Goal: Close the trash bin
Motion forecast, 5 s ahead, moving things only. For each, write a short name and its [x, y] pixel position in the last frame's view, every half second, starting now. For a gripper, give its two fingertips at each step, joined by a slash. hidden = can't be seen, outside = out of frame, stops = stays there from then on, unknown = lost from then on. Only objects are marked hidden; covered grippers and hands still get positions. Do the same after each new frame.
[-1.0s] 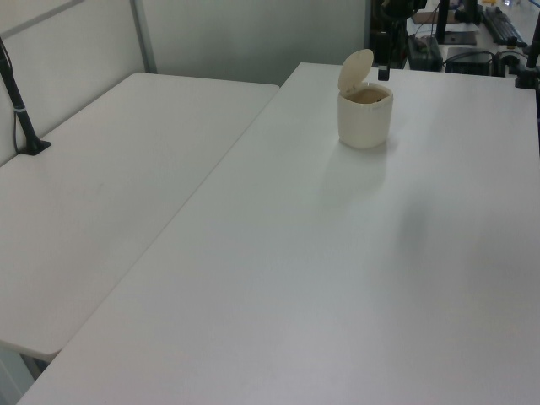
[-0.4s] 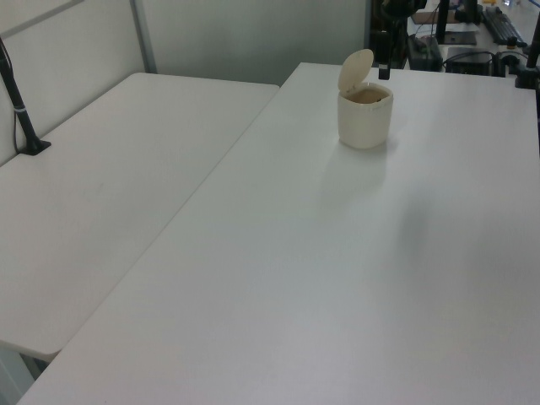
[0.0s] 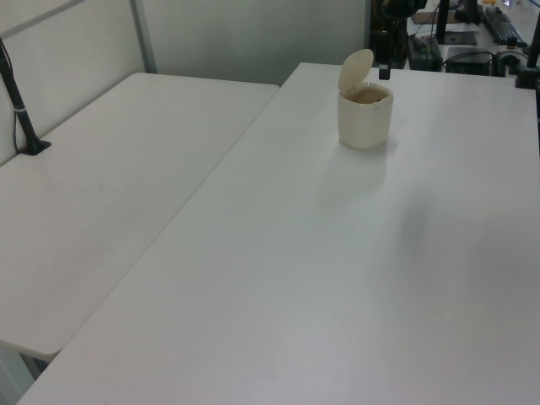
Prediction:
cream trash bin lid: [355, 71] [355, 71] [355, 71] [355, 71] [355, 71] [355, 71] [355, 71] [358, 75] [364, 87] [364, 94] [364, 94]
gripper: [395, 62]/[385, 79] [392, 74]/[389, 79] [391, 73]/[391, 74] [389, 54]/[389, 54] [376, 36]/[376, 37] [355, 30]/[354, 30] [344, 51]/[344, 51] [352, 65]/[351, 65] [366, 83]/[365, 84] [368, 98]/[367, 99] [368, 99]/[367, 100]

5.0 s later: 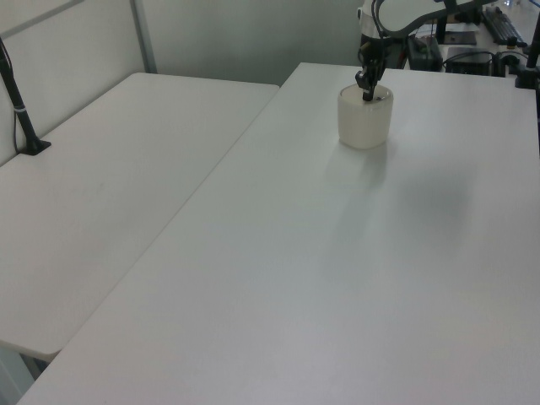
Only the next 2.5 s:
gripper: [368, 99]/[367, 100] [368, 97]/[366, 99] [367, 87]/[365, 89] [366, 86]/[365, 89] [374, 81]/[372, 84] [374, 78]/[369, 88]

